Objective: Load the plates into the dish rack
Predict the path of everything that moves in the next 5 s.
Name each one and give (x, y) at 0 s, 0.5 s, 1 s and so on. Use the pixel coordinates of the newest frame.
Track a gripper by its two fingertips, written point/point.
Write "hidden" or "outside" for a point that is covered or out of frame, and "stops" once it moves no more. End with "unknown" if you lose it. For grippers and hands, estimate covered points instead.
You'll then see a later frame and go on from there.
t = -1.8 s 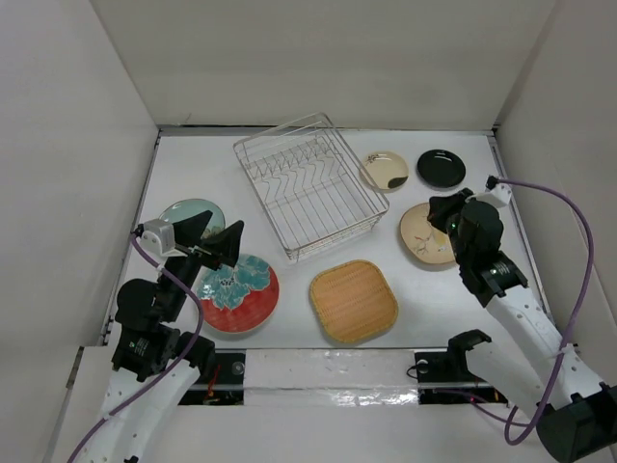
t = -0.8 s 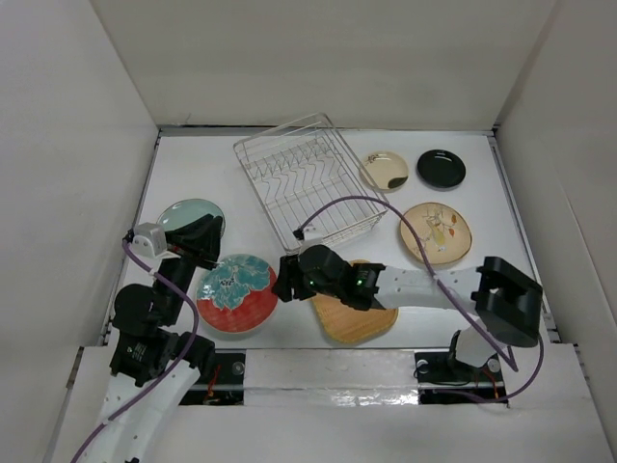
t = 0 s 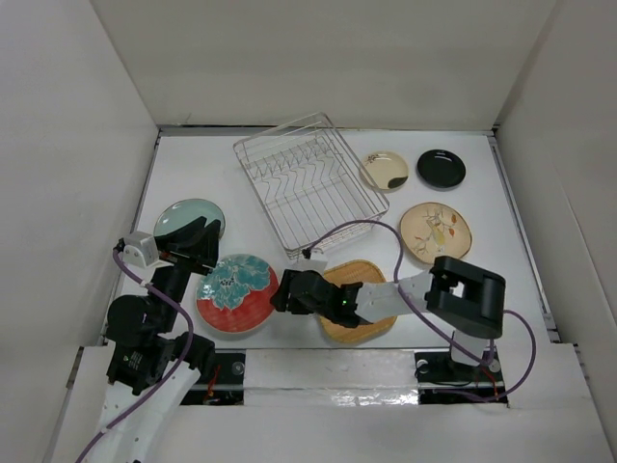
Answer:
square woven bamboo plate: (354, 301) (354, 301) (354, 301) (346, 304) (331, 310) (329, 305) (326, 237) (357, 111) (346, 112) (334, 106) (327, 107)
robot's right gripper: (271, 299)/(287, 299) (351, 272)/(372, 280) (379, 273)/(403, 283) (361, 284)/(373, 287) (355, 300)/(360, 301) (352, 300)/(353, 300) (356, 224)/(357, 223) (374, 103)/(376, 103) (360, 105)/(362, 105) (345, 94)/(346, 94) (336, 100)/(338, 100)

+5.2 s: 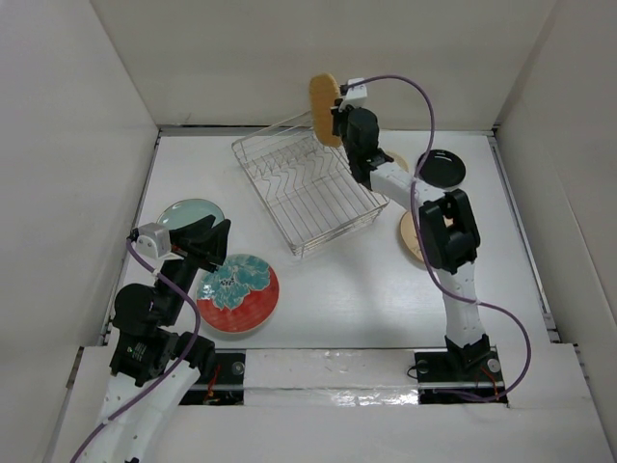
square woven bamboo plate: (326, 110) (334, 135) (334, 135) (334, 135) (334, 135) (334, 138) (335, 143) (332, 133) stops
robot's right gripper: (337, 107)/(339, 106) (343, 155)/(356, 154) (359, 141)/(372, 142) (363, 146)/(385, 149) (342, 123)/(360, 120) (346, 135)/(351, 133) (348, 147)/(353, 146) (350, 134)/(354, 133) (339, 133)/(343, 133) (348, 131)/(352, 130) (343, 131)/(355, 129)

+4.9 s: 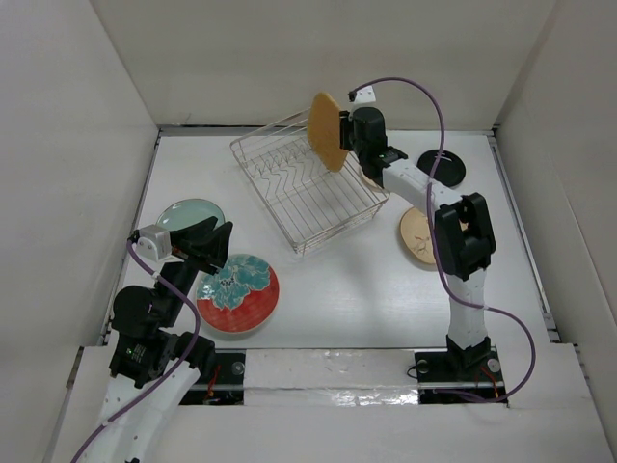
beige plate with bird pattern: (436, 233) (436, 233) (436, 233) (433, 231) (435, 231) (402, 169) (323, 99) (321, 116) (319, 129) (317, 141) (318, 143)
robot's left gripper: (216, 217)/(230, 221) (216, 218)/(228, 222) (214, 226)/(217, 227) (206, 226)/(215, 230) (205, 226)/(214, 230) (207, 225)/(215, 229) (208, 224)/(217, 228) (212, 223)/(221, 226) stops
robot's right gripper: (344, 130)/(355, 129) (394, 146)/(394, 146) (483, 232)/(491, 247) (451, 244)/(458, 257) (450, 245)/(450, 245) (453, 187)/(454, 187) (354, 93)/(354, 93) (341, 104)/(342, 104) (334, 122)/(334, 122) (327, 140)/(337, 137) (389, 114)/(389, 114)

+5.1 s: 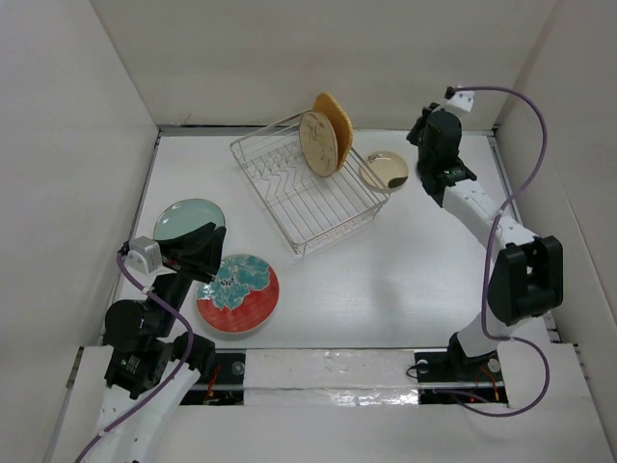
small cream plate with dark patch: (384, 171) (383, 170) (384, 168) (393, 137) (325, 96) hidden hidden (309, 154) stops
robot's right gripper: (416, 118)/(416, 118) (402, 178)/(409, 184) (402, 180)/(402, 180) (419, 144)/(419, 144) (348, 99)/(348, 99) (330, 127)/(330, 127) (323, 145)/(323, 145) (313, 152)/(326, 147) (307, 206)/(307, 206) (275, 302)/(291, 301) (264, 297)/(264, 297)

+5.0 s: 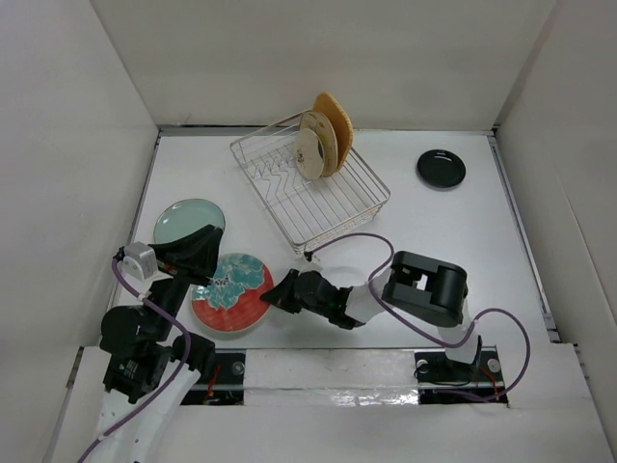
red and teal floral plate: (232, 292) (259, 315) (293, 209) (296, 132) (301, 128) (303, 131) (300, 143) stops
small black plate: (441, 169) (441, 169) (441, 169) (441, 169) (441, 169) (441, 169) (441, 169) (441, 169) (441, 169) (441, 169) (421, 147)
robot's left gripper: (212, 225)/(219, 227) (211, 224)/(219, 227) (199, 226)/(207, 228) (205, 225)/(213, 228) (210, 223)/(217, 225) stops
robot's right gripper: (264, 297)/(264, 297) (290, 312)/(290, 312) (323, 213)/(323, 213) (320, 132)/(321, 131) (318, 124)/(318, 123) (326, 120)/(327, 120) (318, 146)/(318, 146) (320, 131)/(342, 128) (466, 158)/(475, 169) (449, 175)/(452, 187) (452, 176)/(452, 176)

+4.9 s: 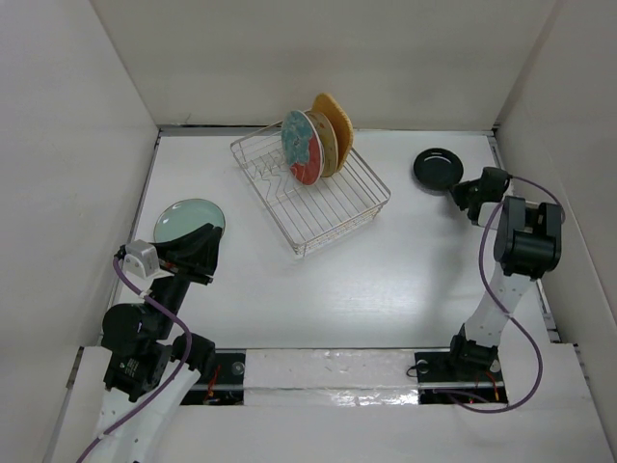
small black plate: (438, 169) (355, 62) (281, 128) hidden hidden hidden (291, 162) stops
robot's left gripper: (211, 223)/(219, 226) (211, 223)/(219, 226) (210, 224)/(217, 227) (210, 225)/(217, 228) (210, 225)/(217, 228) (211, 224)/(218, 227) (225, 206)/(227, 206) (163, 236)/(172, 218) (176, 271)/(180, 249) (178, 259)/(179, 241) (181, 244)/(181, 241)
robot's right gripper: (449, 185)/(449, 185) (388, 78)/(388, 78) (310, 125)/(310, 125) (313, 137)/(313, 137) (311, 155)/(311, 155) (299, 169)/(313, 164) (284, 195)/(284, 195) (330, 225)/(344, 219) (353, 219)/(367, 213) (354, 219)/(368, 214) (363, 215)/(377, 210)

